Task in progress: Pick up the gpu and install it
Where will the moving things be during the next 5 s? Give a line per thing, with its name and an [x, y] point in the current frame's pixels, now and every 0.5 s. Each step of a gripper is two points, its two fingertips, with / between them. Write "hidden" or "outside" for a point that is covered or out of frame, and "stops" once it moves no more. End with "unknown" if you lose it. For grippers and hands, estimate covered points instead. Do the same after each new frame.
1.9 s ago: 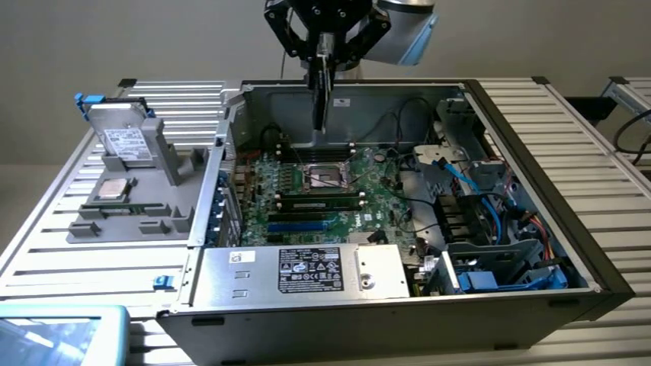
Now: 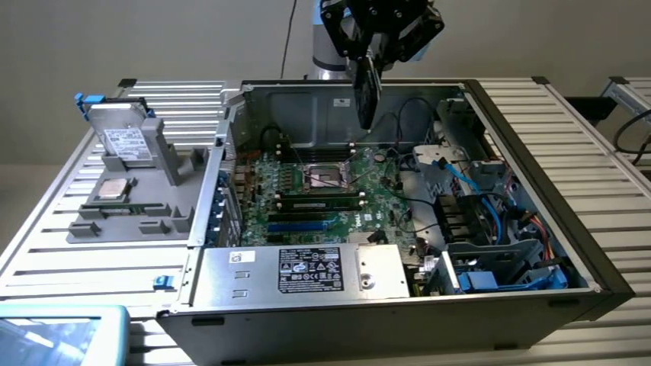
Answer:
graphics card: [365, 86] [363, 86] [362, 86] [360, 85] [358, 85] [355, 85] [353, 84] [351, 84] [348, 85] stops
gripper: [370, 82]/[356, 81] [367, 81]/[353, 81] [365, 80]/[351, 80] [362, 80]/[349, 81] [360, 80]/[348, 82] [358, 81]/[346, 83] [357, 82]/[345, 85] [355, 83]/[345, 87] [354, 84]/[344, 88] stops

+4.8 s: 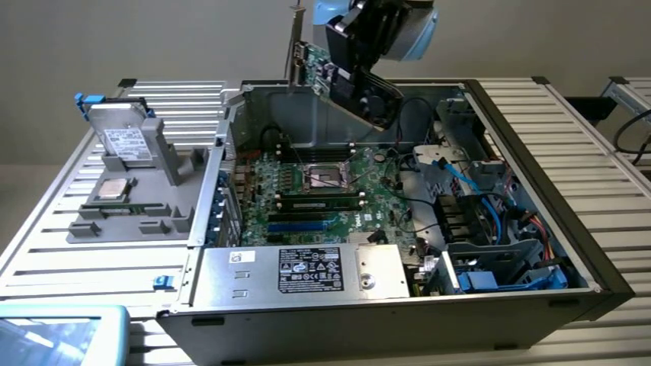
graphics card: [345, 85] [343, 86] [343, 88] [343, 89] [347, 92] [352, 95] [355, 97] [357, 100] [358, 102] [358, 103] [352, 106]
gripper: [353, 86]/[344, 91] [352, 88]/[345, 93] [352, 89]/[346, 95] [352, 91]/[348, 97] [357, 93]/[353, 100] [361, 95]/[359, 102] [364, 96]/[363, 104] [364, 99]/[365, 106] stops

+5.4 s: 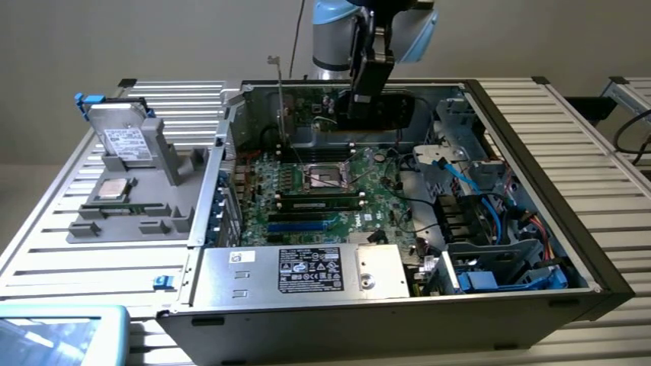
graphics card: [347, 109] [341, 113] [336, 118] [331, 125] [327, 130] [324, 134] [322, 137] [320, 140] [317, 145] [315, 150] [313, 156]
gripper: [356, 106]/[357, 114] [348, 110]/[349, 118] [344, 116]/[345, 124] [339, 122]/[340, 130] [335, 127]/[336, 135] [332, 130]/[333, 139] [329, 134]/[330, 142] [328, 137]/[329, 145] [326, 143]/[327, 151] [323, 148]/[324, 156] [321, 153]/[321, 161]

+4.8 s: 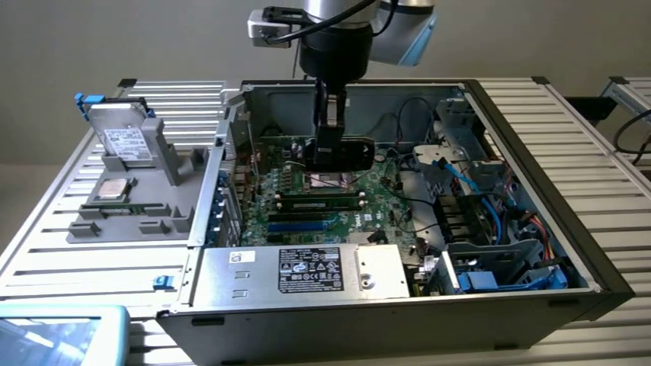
graphics card: [313, 154] [312, 159] [310, 164] [309, 169] [309, 174] [308, 178] [308, 181] [307, 185] [306, 187] stops
gripper: [322, 151]/[322, 159] [320, 156]/[320, 164] [319, 161]/[320, 170] [318, 166]/[319, 175] [318, 171]/[318, 180] [317, 175]/[318, 184] [317, 178]/[317, 187] [316, 181]/[316, 191] [316, 184]/[316, 193] stops

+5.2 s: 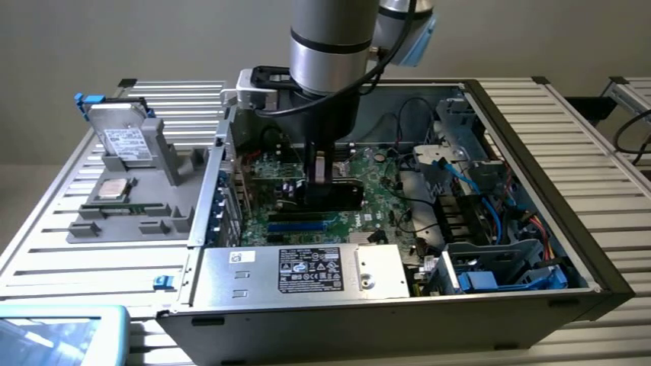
graphics card: [305, 193] [304, 196] [304, 198] [303, 198] [302, 199] [301, 201] [301, 203] [299, 206] [296, 207] stops
gripper: [313, 189]/[313, 199] [313, 193]/[313, 202] [313, 195]/[313, 204] [312, 195]/[312, 205] [311, 196]/[311, 206] [310, 198]/[310, 208] [310, 201]/[310, 210] [308, 202]/[308, 212] [305, 203]/[305, 213] stops

